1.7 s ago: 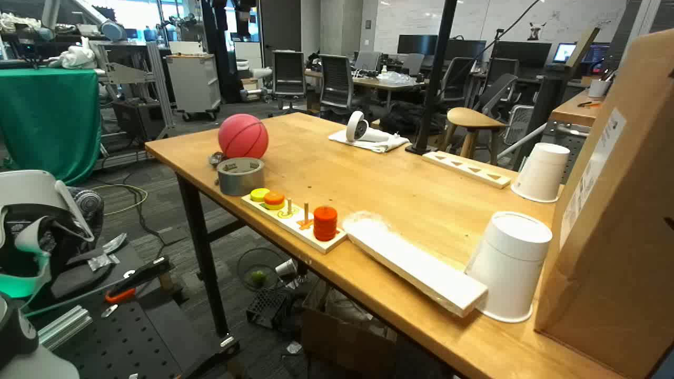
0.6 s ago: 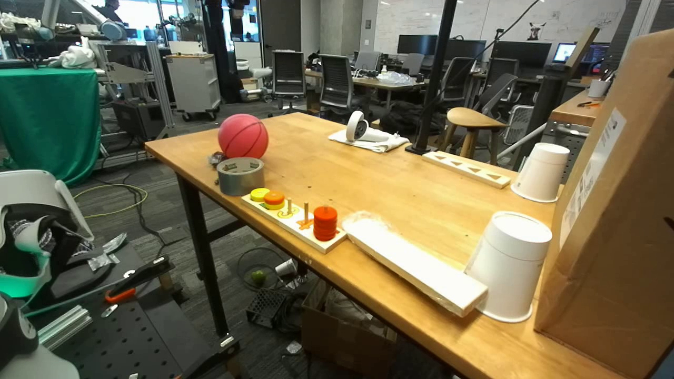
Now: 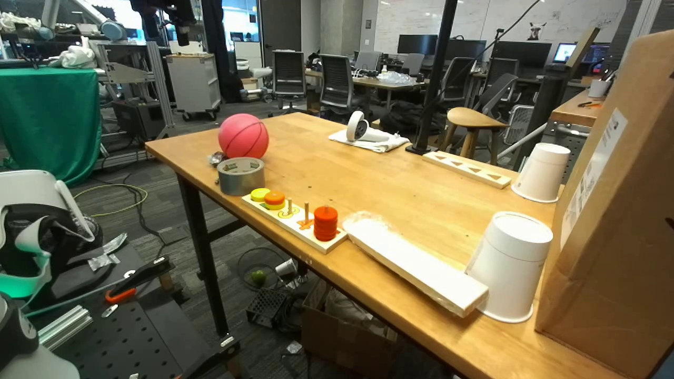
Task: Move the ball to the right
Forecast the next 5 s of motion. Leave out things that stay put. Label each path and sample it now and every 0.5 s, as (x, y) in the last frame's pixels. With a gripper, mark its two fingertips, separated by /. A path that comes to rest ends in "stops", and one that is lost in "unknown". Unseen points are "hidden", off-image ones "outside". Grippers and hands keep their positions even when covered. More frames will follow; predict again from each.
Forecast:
pink basketball: (243, 138) (243, 138) (243, 138) (268, 143) (289, 151) (293, 161) (294, 165) (292, 164) stops
gripper: (184, 45)/(156, 38) (177, 89)/(144, 81) (194, 123)/(161, 113) (255, 116)/(222, 111) (263, 38)/(226, 50) (226, 75)/(191, 79) (220, 115)/(187, 111) (223, 127)/(197, 119) (235, 135)/(218, 127) (237, 151)/(227, 147) (241, 159)/(235, 155)

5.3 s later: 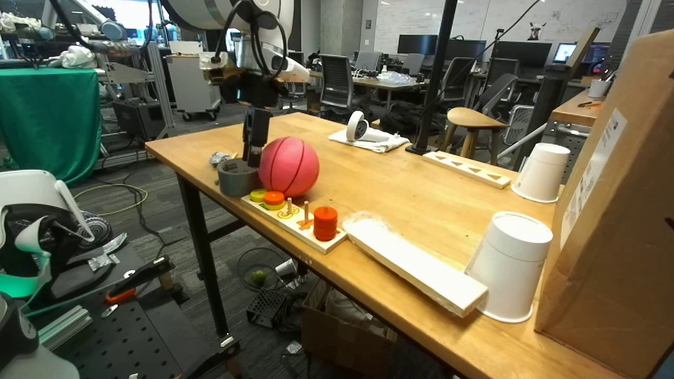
pink basketball: (289, 167) (348, 176) (428, 206) stops
gray duct tape roll: (241, 176) (256, 175) stops
gripper: (253, 167)/(247, 162) (336, 114)/(320, 125) (315, 35)/(300, 60) (247, 100)/(235, 105) (246, 128)/(232, 127) (277, 156)/(264, 156) (317, 153)/(299, 161) (334, 188)/(314, 191) (350, 201)/(329, 199) (329, 205)/(308, 206) (345, 200)/(325, 203)

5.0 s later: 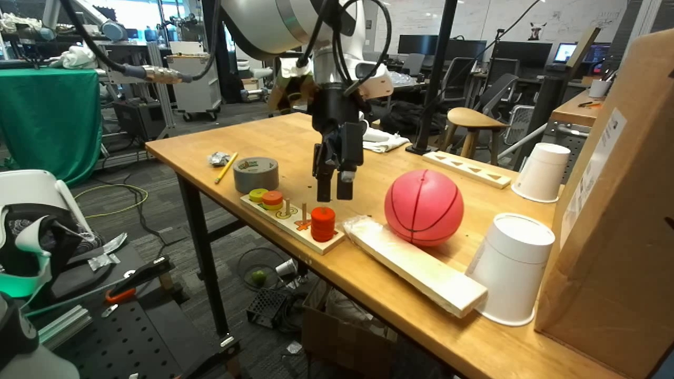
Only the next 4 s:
pink basketball: (423, 207) (425, 207) (452, 200) (466, 208) (479, 215) (489, 220) (489, 220) (510, 218) (540, 216)
large cardboard box: (618, 216) (618, 216) (618, 216) (618, 216) (618, 216) (618, 216) (618, 216) (623, 220) (630, 225)
gripper: (345, 200)/(325, 203) (376, 205)/(357, 203) (433, 141)/(406, 148) (432, 96)/(405, 104) (363, 138)/(345, 134) (360, 155)/(344, 152) (386, 184)/(367, 182) (424, 210)/(400, 205) (509, 211)/(472, 203)

